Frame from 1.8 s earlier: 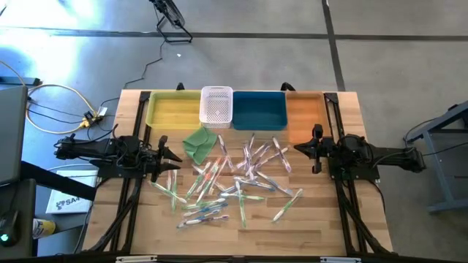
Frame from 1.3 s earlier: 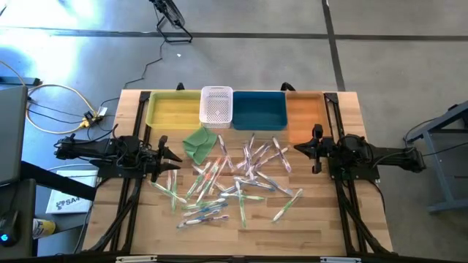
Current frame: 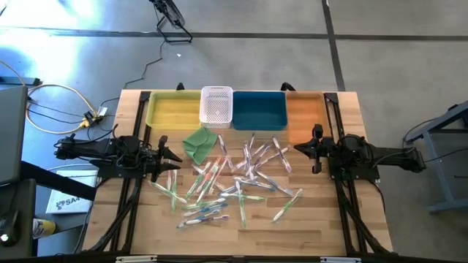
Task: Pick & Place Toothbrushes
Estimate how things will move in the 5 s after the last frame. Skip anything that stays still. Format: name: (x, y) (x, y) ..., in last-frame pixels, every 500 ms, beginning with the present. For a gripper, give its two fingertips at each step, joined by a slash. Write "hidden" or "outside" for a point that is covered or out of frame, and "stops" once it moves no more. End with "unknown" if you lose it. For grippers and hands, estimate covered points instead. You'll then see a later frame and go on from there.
robot's left gripper: (183, 162)/(181, 168) (183, 162)/(181, 168) (183, 162)/(181, 168) (183, 162)/(181, 168) (182, 161)/(181, 168) (182, 159)/(180, 167) (183, 150)/(183, 157) (183, 146)/(183, 154) stops
robot's right gripper: (294, 147)/(294, 147) (294, 147)/(294, 147) (294, 147)/(294, 147) (294, 147)/(294, 147) (294, 147)/(294, 147) (294, 146)/(294, 146) (294, 148)/(294, 148) (296, 139)/(296, 139) (293, 135)/(293, 135) (284, 132)/(284, 132) (289, 147)/(289, 147)

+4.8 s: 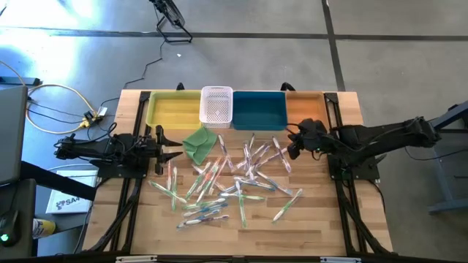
robot's right gripper: (288, 137)/(288, 137) (286, 151)/(286, 151) (285, 156)/(285, 155) (284, 161)/(291, 156) (283, 159)/(290, 155) (283, 156)/(290, 152) (281, 156)/(288, 152) (280, 159)/(287, 155) (281, 160)/(287, 156) (280, 160)/(286, 156) (279, 161)/(283, 159)

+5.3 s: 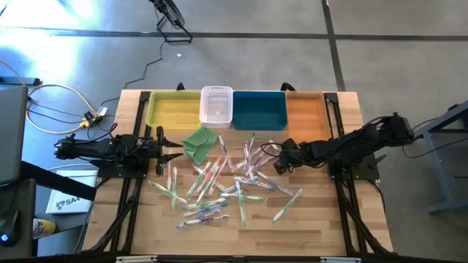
wrapped purple toothbrush: (281, 156) (280, 146) (280, 133) (286, 113) (289, 107) (291, 106) (295, 108) (299, 113) (301, 118) (301, 121) (301, 122)
robot's right gripper: (282, 161)/(283, 160) (282, 159)/(283, 159) (283, 143)/(283, 142) (291, 121)/(291, 121) (288, 116)/(289, 116) (291, 112)/(292, 111) (293, 115)/(294, 115) (300, 119)/(301, 119) (302, 122)/(303, 122) (300, 123)/(305, 121) (298, 122)/(301, 121)

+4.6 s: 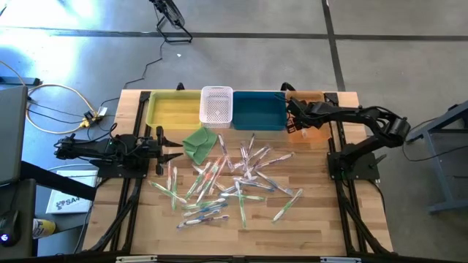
robot's right gripper: (300, 123)/(305, 121) (298, 120)/(300, 119) (291, 118)/(291, 118) (280, 132)/(280, 132) (280, 132)/(280, 132) (280, 140)/(281, 134) (281, 152)/(280, 146) (281, 160)/(281, 152) (281, 163)/(280, 156) (281, 164)/(280, 159) (283, 163)/(283, 162)

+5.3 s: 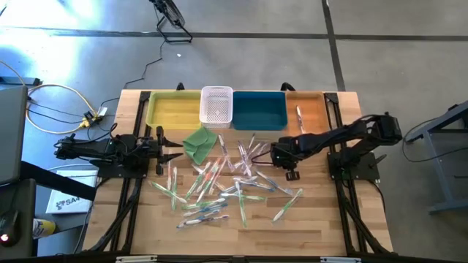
wrapped purple toothbrush: (274, 161) (274, 162) (275, 162) (273, 150) (280, 124) (297, 101) (304, 105) (304, 110) (303, 113) (304, 121) (304, 121)
robot's right gripper: (284, 165)/(284, 164) (286, 163)/(285, 163) (286, 165)/(286, 164) (282, 159)/(282, 159) (286, 131)/(286, 130) (303, 104)/(303, 104) (308, 111)/(308, 111) (304, 117)/(305, 117) (304, 118)/(307, 117) (303, 119)/(307, 117) (293, 121)/(294, 121)

